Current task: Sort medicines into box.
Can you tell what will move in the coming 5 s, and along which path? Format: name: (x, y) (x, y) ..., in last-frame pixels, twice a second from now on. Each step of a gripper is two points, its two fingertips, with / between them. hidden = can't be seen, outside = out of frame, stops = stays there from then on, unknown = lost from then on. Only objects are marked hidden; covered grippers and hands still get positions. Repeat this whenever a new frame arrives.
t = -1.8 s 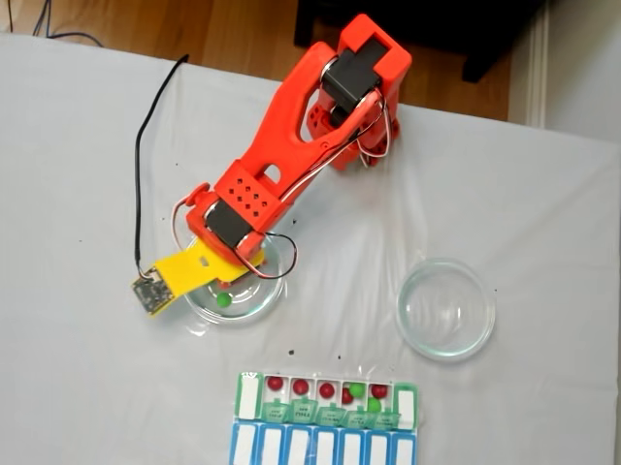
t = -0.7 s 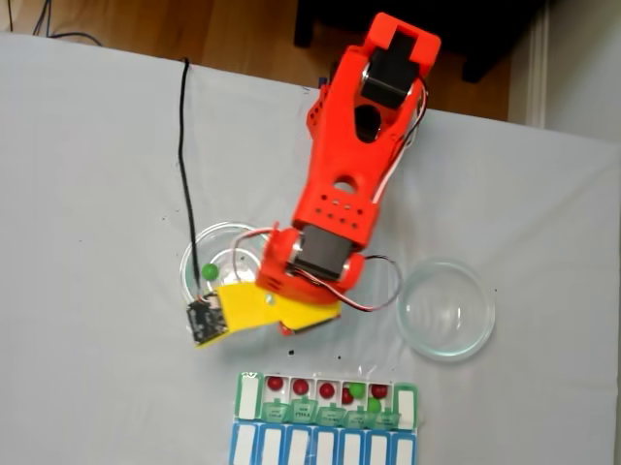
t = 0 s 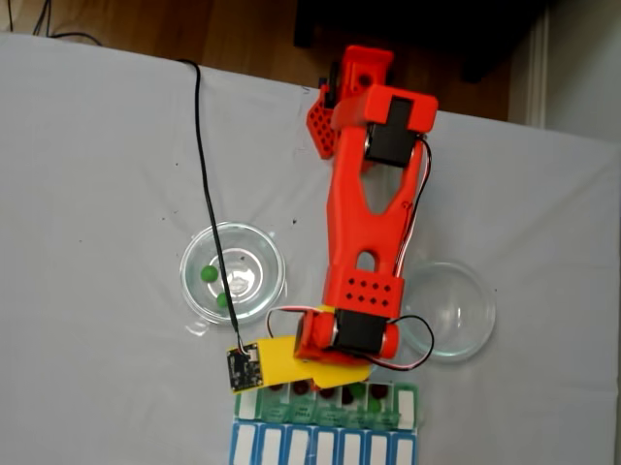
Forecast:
robot gripper: (335, 356)/(338, 371) (329, 380)/(331, 395) (326, 382)/(328, 399) (327, 379)/(329, 399) (310, 347)/(314, 366) (275, 293)/(280, 309) (239, 272)/(244, 288) (230, 278)/(233, 293) (229, 282)/(230, 297) (229, 282)/(227, 306) (228, 282)/(226, 310)

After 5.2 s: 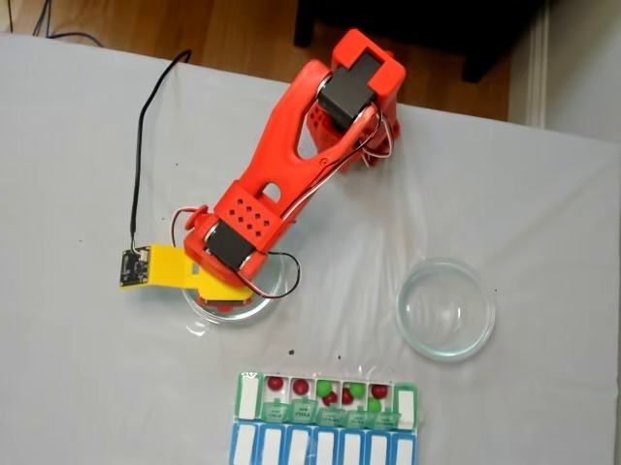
robot gripper: (228, 282)/(225, 309) (228, 284)/(226, 306) (226, 283)/(228, 304) (221, 278)/(224, 305) (218, 273)/(221, 304) (217, 271)/(219, 300) (217, 273)/(218, 297) (217, 275)/(217, 294) (227, 286)/(227, 304) (239, 300)/(239, 317) (271, 328)/(271, 346)

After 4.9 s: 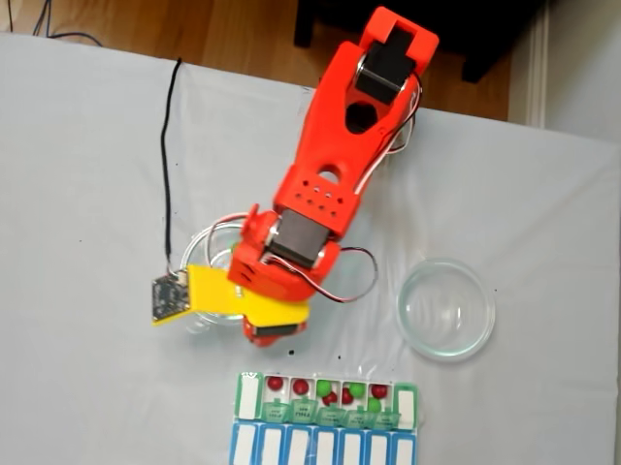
robot gripper: (265, 324)/(265, 341) (293, 348)/(294, 364) (306, 368)/(308, 384) (303, 385)/(304, 400) (309, 387)/(310, 402) (307, 389)/(310, 418) (306, 373)/(308, 393) (284, 335)/(286, 350) (263, 294)/(267, 309) (248, 269)/(252, 284) (240, 256)/(245, 270)

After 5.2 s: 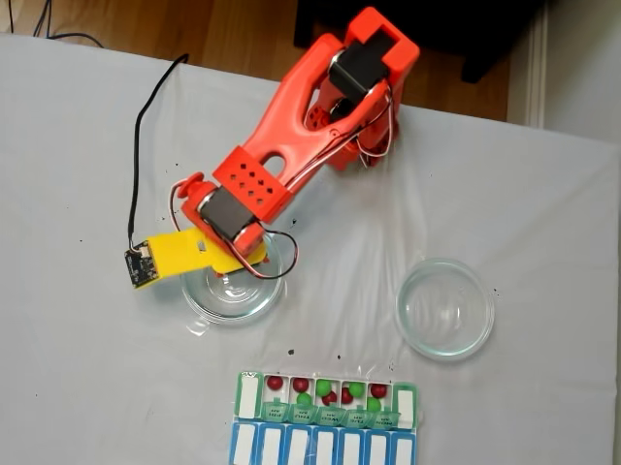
robot gripper: (239, 251)/(244, 265) (235, 246)/(240, 261) (235, 245)/(241, 264) (235, 244)/(243, 271) (236, 244)/(244, 275) (237, 245)/(246, 276) (240, 245)/(248, 276) (245, 246)/(253, 277) (248, 247)/(256, 277) stops

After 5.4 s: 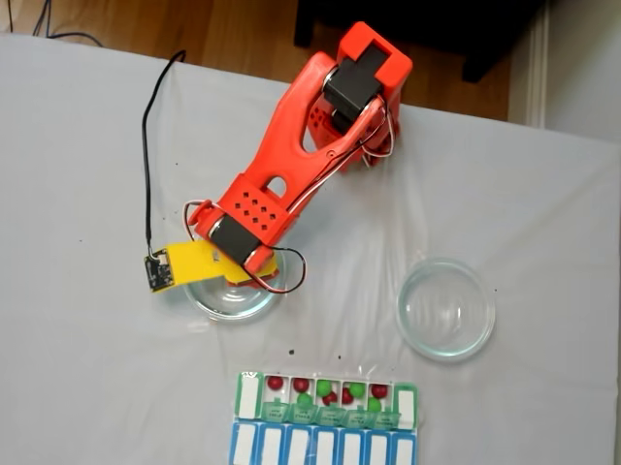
robot gripper: (246, 244)/(254, 270) (249, 242)/(256, 266) (249, 242)/(254, 259) (250, 243)/(255, 259) (242, 265)/(245, 281) (239, 292)/(241, 307) (255, 333)/(256, 349) (267, 363)/(268, 378) (270, 380)/(271, 396) (272, 387)/(274, 409) (274, 383)/(276, 406)

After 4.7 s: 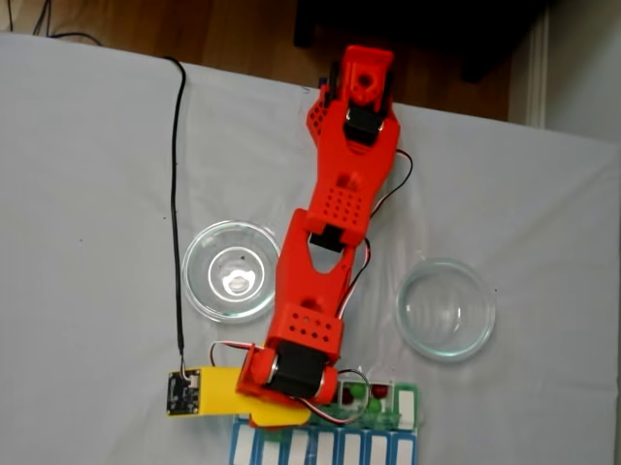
robot gripper: (273, 387)/(275, 413) (276, 381)/(278, 401) (295, 364)/(296, 381) (356, 376)/(355, 391) (393, 399)/(391, 412) (397, 420)/(394, 432) (388, 405)/(386, 416) (380, 389)/(378, 401) (376, 379)/(376, 391) (378, 378)/(381, 389) (381, 376)/(387, 387)

